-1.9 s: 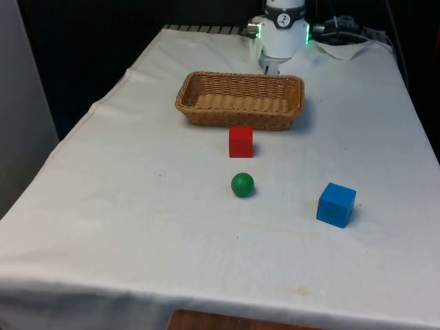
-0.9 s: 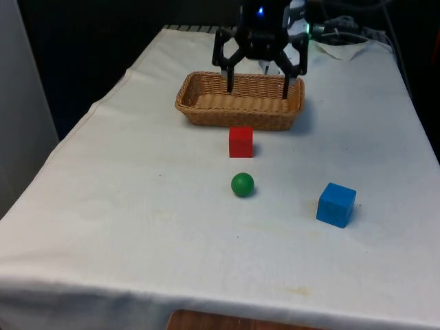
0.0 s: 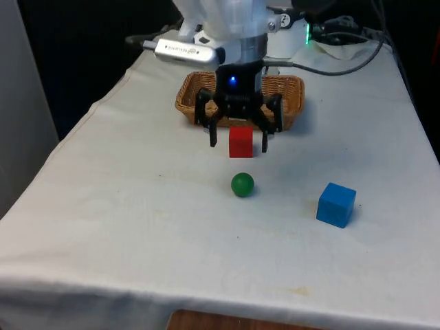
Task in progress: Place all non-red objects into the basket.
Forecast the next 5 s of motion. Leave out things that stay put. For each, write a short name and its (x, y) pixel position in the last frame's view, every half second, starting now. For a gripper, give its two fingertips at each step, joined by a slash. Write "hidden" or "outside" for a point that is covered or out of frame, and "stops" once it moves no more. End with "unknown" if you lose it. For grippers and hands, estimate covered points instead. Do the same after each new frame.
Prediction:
green ball: (243, 185) (243, 185) (243, 185) (242, 185) (242, 179) (243, 152) (241, 121) (239, 92) (235, 76) (232, 59) (229, 62)
black two-finger gripper: (213, 146)/(264, 151) (216, 165)/(265, 170) (217, 181)/(265, 186) (225, 185)/(257, 189) (228, 182)/(253, 184) (229, 154)/(255, 157) (228, 123)/(254, 125) (226, 95)/(251, 96) (223, 79)/(247, 79) (219, 62)/(244, 62) (217, 66)/(240, 65)

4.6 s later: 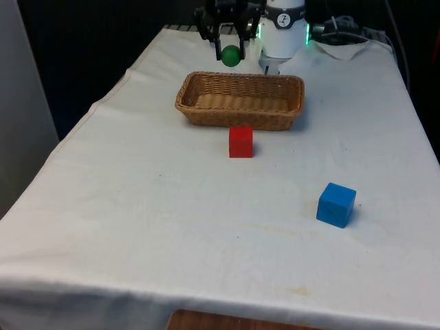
green ball: (231, 56) (229, 64) (226, 77) (224, 89) (223, 96) stops
black two-finger gripper: (219, 59)/(243, 58) (217, 67)/(240, 67) (215, 80)/(237, 80) (212, 88)/(237, 90) (207, 87)/(243, 88) (218, 74)/(258, 74) (236, 59)/(278, 59) (252, 49)/(297, 48) (266, 45)/(313, 45) (281, 49)/(330, 48) (292, 55)/(343, 55)

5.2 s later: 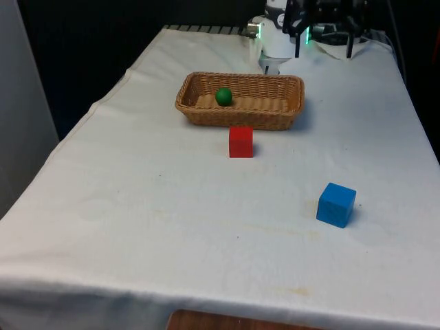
blue cube: (336, 205) (336, 205) (336, 205) (336, 205) (336, 205) (336, 205) (336, 205) (336, 205) (337, 197) (337, 190) (337, 177)
black two-finger gripper: (297, 57)/(349, 57) (312, 82)/(365, 82) (326, 106)/(382, 106) (331, 129)/(388, 130) (325, 151)/(383, 153) (321, 169)/(379, 174) (317, 185)/(375, 191) (313, 200)/(371, 208) (315, 196)/(365, 202) (317, 191)/(359, 197) (319, 180)/(355, 185)

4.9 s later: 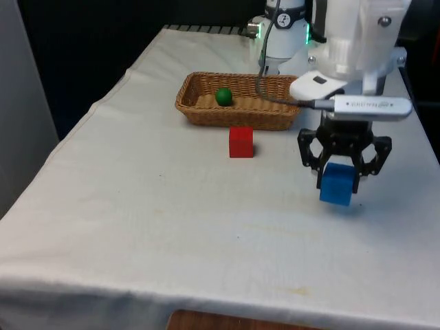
blue cube: (338, 184) (337, 147) (335, 115) (330, 87) (317, 70) (303, 53) (292, 44) (279, 43) (271, 54) (269, 71) (265, 86)
black two-finger gripper: (319, 188)/(355, 192) (318, 151)/(354, 155) (316, 120)/(352, 122) (312, 91)/(347, 93) (300, 75)/(333, 75) (287, 58)/(320, 56) (276, 48)/(307, 47) (264, 47)/(294, 45) (257, 58)/(285, 57) (256, 75)/(283, 75) (253, 90)/(277, 91)

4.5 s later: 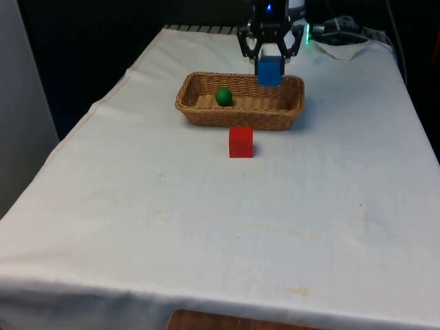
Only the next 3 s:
blue cube: (269, 71) (265, 86) (262, 96) stops
black two-finger gripper: (256, 75)/(283, 75) (253, 90)/(277, 91) (249, 96)/(277, 98) (248, 89)/(283, 90) (248, 81)/(289, 82) (255, 67)/(299, 67) (272, 59)/(318, 60)

